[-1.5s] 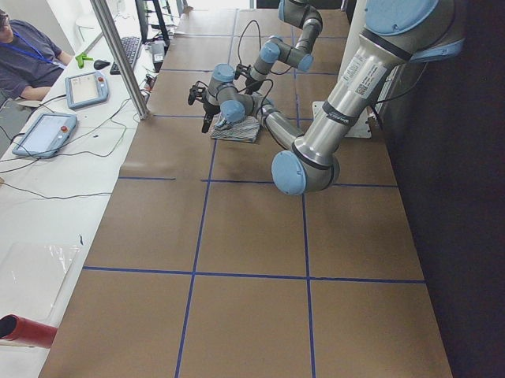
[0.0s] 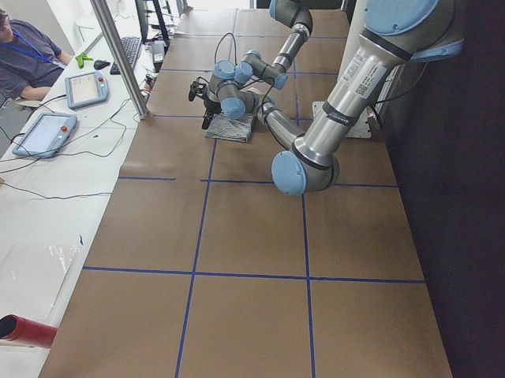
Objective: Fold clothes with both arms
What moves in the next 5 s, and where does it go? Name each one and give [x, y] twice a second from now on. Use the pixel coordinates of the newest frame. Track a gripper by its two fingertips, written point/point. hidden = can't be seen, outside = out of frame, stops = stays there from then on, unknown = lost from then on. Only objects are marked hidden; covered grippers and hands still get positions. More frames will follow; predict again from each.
robot's right gripper: [215, 112]/[220, 99] [197, 99]/[202, 88] [195, 86]/[200, 77] [217, 87]/[222, 78] [237, 97]/[241, 87] [243, 100]/[247, 89] [248, 102]/[251, 91] [251, 104]/[254, 93] [252, 105]/[255, 94] [242, 88]/[245, 78] [229, 61]/[229, 52]

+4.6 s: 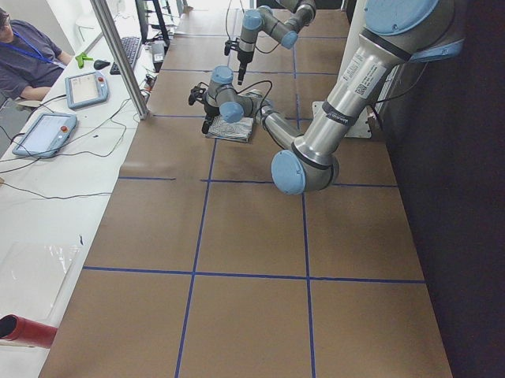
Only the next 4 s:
robot's left gripper: [205, 133]/[212, 119] [207, 135]/[216, 121] [196, 151]/[210, 139] [193, 198]/[206, 179] [204, 242]/[213, 218] [219, 269]/[225, 242] [218, 264]/[225, 236] stops
robot's right gripper: [240, 84]/[242, 74] [228, 57]/[227, 48] [232, 32]/[229, 24] [248, 16]/[247, 9] [258, 10]/[258, 3] stops

